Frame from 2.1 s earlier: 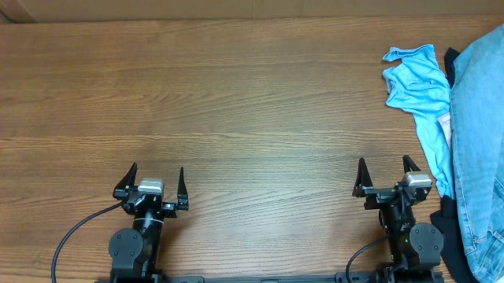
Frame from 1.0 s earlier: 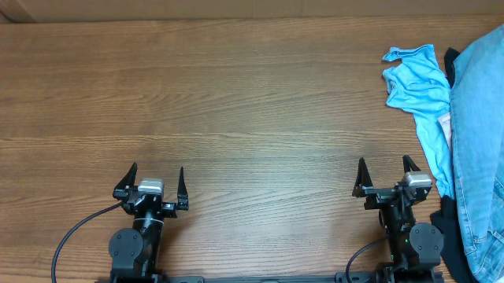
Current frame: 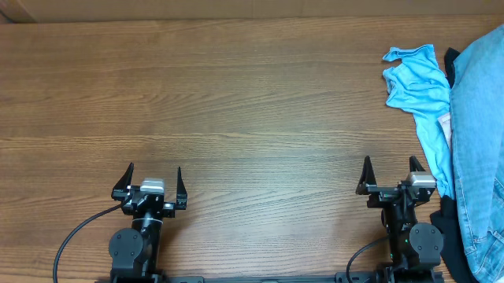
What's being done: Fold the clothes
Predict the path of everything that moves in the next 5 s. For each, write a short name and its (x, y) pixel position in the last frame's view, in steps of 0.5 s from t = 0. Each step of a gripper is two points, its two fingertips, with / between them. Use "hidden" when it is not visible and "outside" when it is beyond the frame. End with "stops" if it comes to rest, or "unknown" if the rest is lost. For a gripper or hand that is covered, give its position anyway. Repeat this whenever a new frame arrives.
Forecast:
blue denim jeans: (484, 149) (484, 149) (484, 149) (484, 149) (484, 149) (484, 149) (484, 149) (481, 143) (452, 125) (358, 106) (358, 106)
robot's left gripper: (134, 165)/(178, 168) (134, 172)/(177, 172) (131, 167)/(175, 166) (136, 159)/(179, 157) (137, 159)/(180, 157) (137, 159)/(180, 157) (137, 159)/(180, 157) (137, 159)/(180, 156) (142, 159)/(178, 156) (143, 156)/(185, 154) (192, 138)/(227, 138)
robot's right gripper: (366, 159)/(408, 158) (377, 162)/(417, 169) (391, 159)/(433, 174) (397, 155)/(436, 180) (440, 173)/(465, 208) (453, 174)/(477, 205) (451, 180)/(475, 205) (463, 190)/(463, 190) (384, 108)/(384, 108) (287, 90)/(312, 92) (376, 85)/(403, 96)

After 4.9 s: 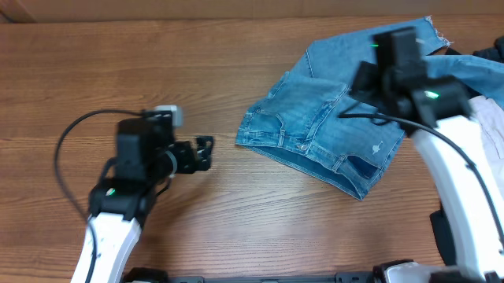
blue denim jeans: (358, 106) (358, 106) (353, 107) (323, 114) (270, 125) (216, 137) (214, 138) (212, 139) stops
robot's left gripper: (176, 140)/(212, 140) (231, 135)/(260, 129) (245, 133)/(245, 133) (159, 115)/(159, 115) (109, 152)/(131, 124) (111, 186)/(137, 159) (115, 190)/(132, 174) (90, 203)/(112, 182) (92, 203)/(114, 180) stops
robot's right gripper: (360, 82)/(387, 91) (393, 93)/(420, 106) (393, 95)/(420, 107) (393, 96)/(420, 107) (392, 98)/(421, 110) (391, 98)/(421, 111) (391, 98)/(420, 110) (370, 83)/(403, 94) (346, 63)/(373, 72) (356, 69)/(373, 77) (367, 62)/(367, 62)

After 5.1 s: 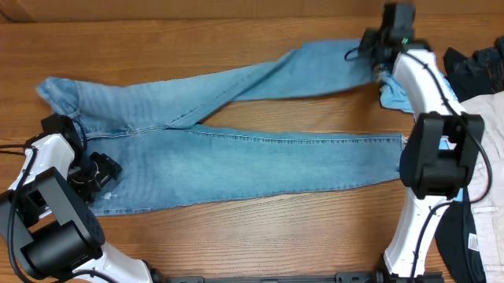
blue denim jeans: (209, 136) (220, 143) (220, 143) (220, 143) (220, 143) (220, 141) (228, 145) (227, 146) (227, 146) (227, 145) (225, 138)
robot's right gripper: (375, 42)/(375, 42) (435, 3)/(445, 6) (409, 46)/(421, 50) (382, 81)/(390, 89) (382, 82)/(387, 88) (383, 65)/(383, 66) (409, 91)/(412, 92) (417, 103)/(421, 105) (391, 108)/(397, 113) (390, 111)/(390, 111) (395, 49)/(395, 49)

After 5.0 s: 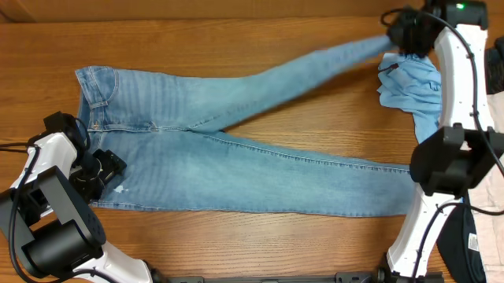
robot's right gripper: (395, 49)/(395, 49) (395, 132)/(395, 133) (396, 136)/(397, 136) (415, 47)/(417, 48) (423, 94)/(428, 98) (420, 95)/(426, 101) (416, 97)/(421, 102) (418, 97)/(418, 97) (430, 41)/(430, 41) (432, 30)/(433, 30) (420, 24)/(420, 24)

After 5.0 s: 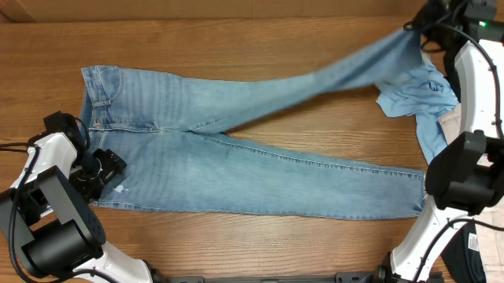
blue denim jeans: (234, 138) (243, 147) (243, 149) (244, 152) (246, 153) (246, 153) (246, 153) (247, 153) stops
robot's left gripper: (98, 198)/(121, 174) (99, 197)/(123, 174) (99, 197)/(123, 174) (99, 197)/(123, 174) (99, 197)/(123, 174) (99, 197)/(124, 172) (99, 197)/(124, 172) (99, 197)/(124, 172) (99, 197)/(124, 171) (99, 197)/(125, 171) (89, 185)/(117, 159)
robot's right gripper: (420, 24)/(420, 24) (450, 87)/(450, 87) (437, 121)/(437, 121) (434, 167)/(434, 167) (447, 170)/(450, 173) (428, 130)/(443, 142) (423, 133)/(435, 143) (429, 138)/(429, 138) (452, 81)/(452, 81) (437, 80)/(445, 87) (441, 87)/(452, 96)

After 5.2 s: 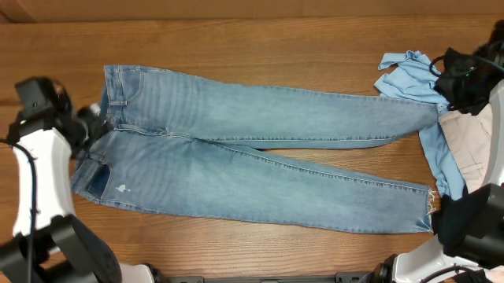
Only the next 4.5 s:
blue denim jeans: (247, 149) (247, 149) (233, 151) (212, 154) (203, 157) stops
robot's left gripper: (87, 137)/(110, 120) (154, 123)/(154, 123) (132, 124)/(132, 124) (92, 140)/(95, 138) (81, 141)/(110, 117) (102, 165)/(133, 141) (104, 179)/(139, 154) (113, 217)/(137, 183) (65, 251)/(68, 209) (69, 252)/(70, 217)
robot's right gripper: (432, 90)/(444, 100) (410, 113)/(416, 117) (410, 115)/(416, 119) (409, 117)/(416, 122) (397, 112)/(428, 130) (395, 120)/(426, 137) (391, 140)/(422, 160) (363, 190)/(387, 214) stops

